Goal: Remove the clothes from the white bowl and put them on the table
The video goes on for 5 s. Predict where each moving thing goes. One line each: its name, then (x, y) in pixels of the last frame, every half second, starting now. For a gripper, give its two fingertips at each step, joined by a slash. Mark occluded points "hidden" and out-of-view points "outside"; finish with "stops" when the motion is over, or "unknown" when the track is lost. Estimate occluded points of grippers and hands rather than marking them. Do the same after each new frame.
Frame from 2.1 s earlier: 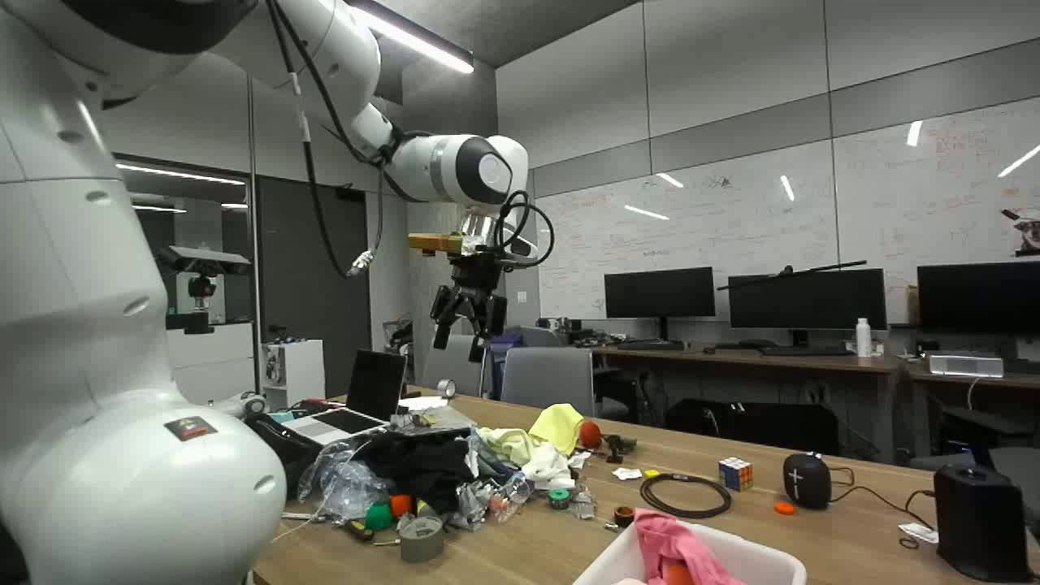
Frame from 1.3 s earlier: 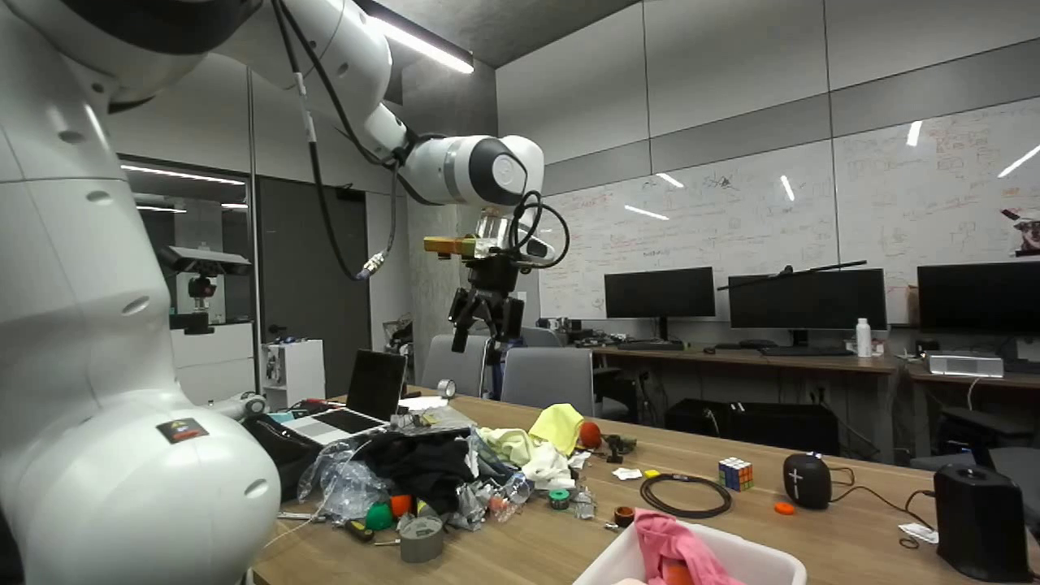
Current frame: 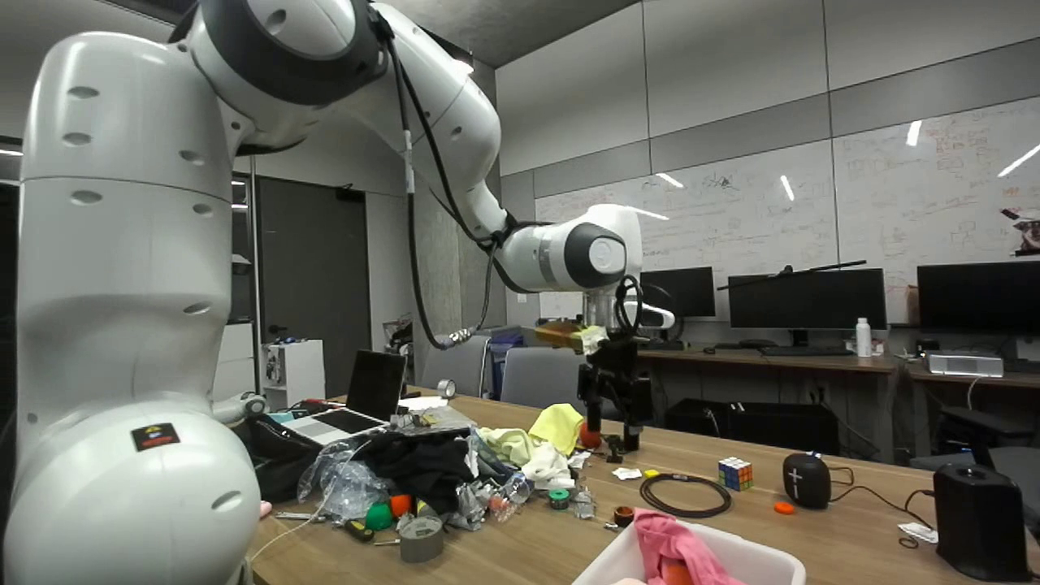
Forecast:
peach cloth: (630, 582) (630, 582) (630, 582) (630, 582) hidden hidden hidden hidden (624, 570) (597, 502) (550, 450)
gripper: (632, 448)/(596, 431) (641, 501)/(605, 475) (655, 542)/(618, 511) outside/(616, 550) outside outside outside outside (615, 570)/(610, 564) (582, 466)/(578, 463) (538, 405)/(533, 403)

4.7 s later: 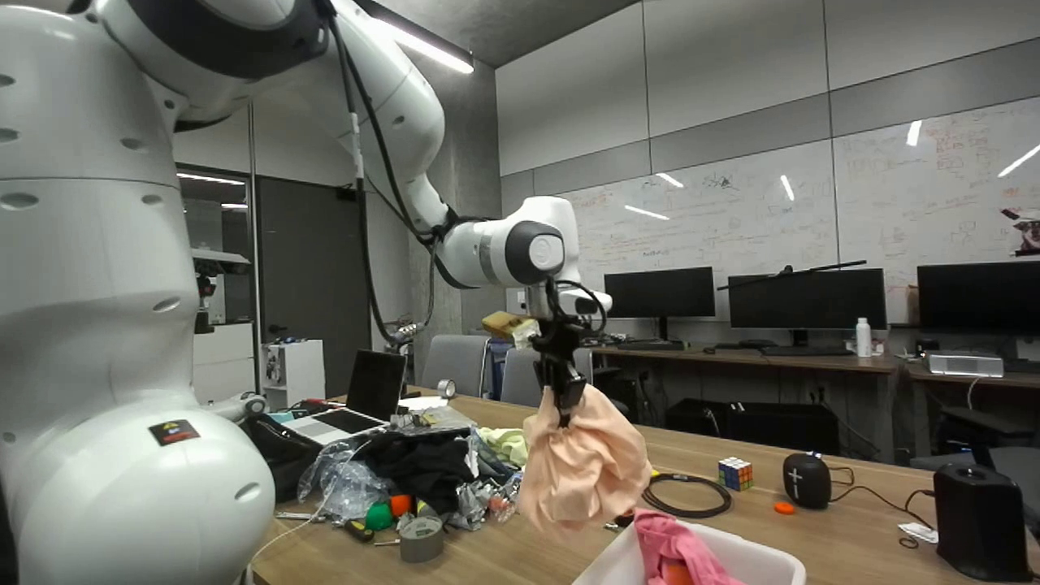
peach cloth: (582, 463) (525, 444) (506, 497) (496, 544) (501, 564) stops
gripper: (565, 427)/(561, 425) (507, 406)/(502, 405) (477, 410)/(472, 410) (497, 408)/(474, 410) (529, 404)/(494, 407) (584, 415)/(549, 412) (640, 436)/(604, 425) (686, 470)/(650, 453) (702, 504)/(667, 481) (710, 543)/(675, 517) (714, 570)/(680, 543)

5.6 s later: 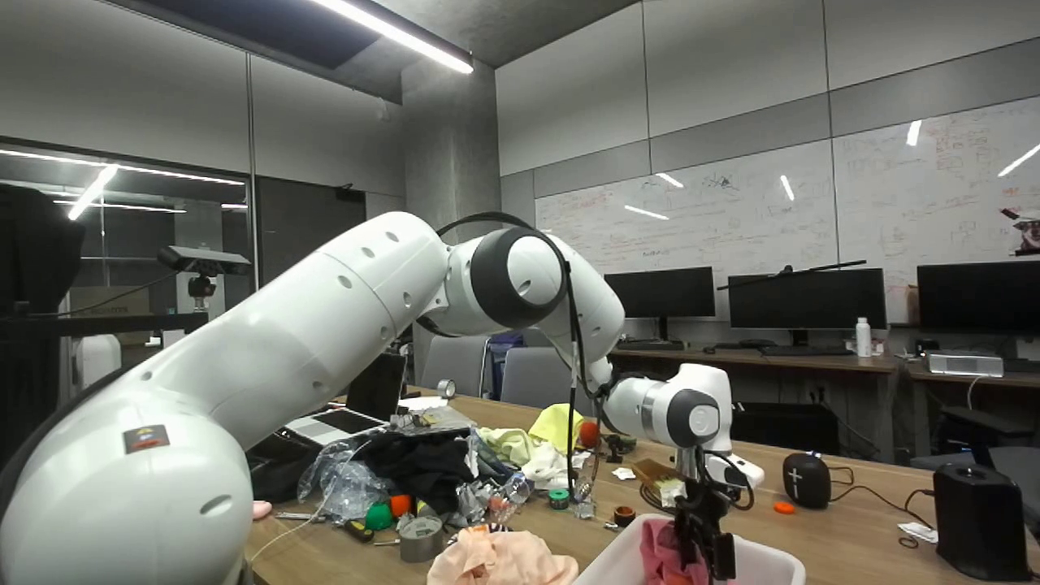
pink cloth: (679, 559) (679, 562) (679, 564) (680, 564) (688, 557) (689, 526) (656, 473) (589, 436) (524, 434) (527, 472) (531, 510)
gripper: outside/(689, 571) outside/(688, 583) outside outside (706, 551)/(705, 548) (676, 465)/(674, 463) (628, 397)/(627, 396) (571, 370)/(569, 369) (520, 365)/(518, 364) (523, 374)/(511, 371) (504, 417)/(480, 408)

